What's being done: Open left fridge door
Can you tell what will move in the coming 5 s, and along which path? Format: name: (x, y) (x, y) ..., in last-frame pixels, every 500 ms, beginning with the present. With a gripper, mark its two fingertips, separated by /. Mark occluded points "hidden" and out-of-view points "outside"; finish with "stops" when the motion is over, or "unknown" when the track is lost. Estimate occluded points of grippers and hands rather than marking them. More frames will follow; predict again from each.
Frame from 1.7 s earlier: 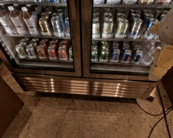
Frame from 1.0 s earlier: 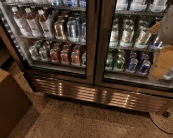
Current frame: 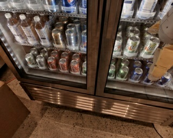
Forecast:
gripper: (148, 32)/(152, 79) (143, 38)/(147, 83) (138, 44)/(142, 86) (130, 46)/(136, 88) (122, 48)/(130, 91) (117, 49)/(127, 93) (114, 50)/(128, 92) (112, 51)/(128, 93) (112, 53)/(127, 97) (110, 54)/(127, 97) (108, 54)/(126, 96)

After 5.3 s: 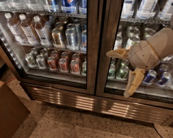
gripper: (107, 54)/(126, 96) (108, 54)/(125, 97) (113, 54)/(124, 101) (112, 51)/(123, 101) (113, 44)/(124, 103) (112, 44)/(124, 103) (110, 46)/(123, 102) (108, 48)/(122, 102) (106, 50)/(121, 101) (104, 51)/(121, 100) (107, 51)/(121, 101)

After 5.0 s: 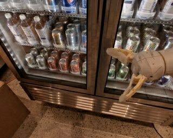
gripper: (107, 51)/(121, 101) (109, 51)/(118, 101) (109, 51)/(118, 102) (110, 44)/(119, 102) (114, 41)/(120, 102) (118, 40)/(119, 102) (122, 39)/(117, 102) (120, 40)/(116, 102) (115, 44)/(115, 102) (114, 44)/(114, 100) (108, 40)/(107, 94)

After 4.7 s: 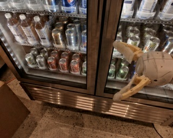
steel-framed glass fridge door: (50, 42) (50, 42) (49, 45) (49, 45) (49, 45) (49, 45) (49, 45) (49, 45) (49, 45) (55, 45) (60, 44)
gripper: (114, 44)/(114, 99) (105, 38)/(104, 91) (103, 36)/(101, 89) (99, 28)/(96, 78) (98, 21)/(92, 68) (97, 18)/(90, 63) (98, 23)/(91, 65) (98, 23)/(87, 64) (94, 21)/(86, 58) (99, 20)/(87, 55) (103, 19)/(88, 52)

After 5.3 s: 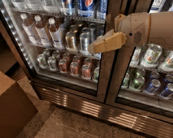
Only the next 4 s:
steel-framed glass fridge door: (64, 44) (64, 44) (64, 44) (63, 44) (60, 44) (56, 42) (54, 42) (53, 42) (51, 43)
gripper: (106, 19)/(89, 50) (106, 19)/(88, 48) (105, 19)/(88, 40) (101, 21)/(89, 33) (91, 25)/(89, 31) (92, 26)/(89, 31) (89, 28)/(88, 32) stops

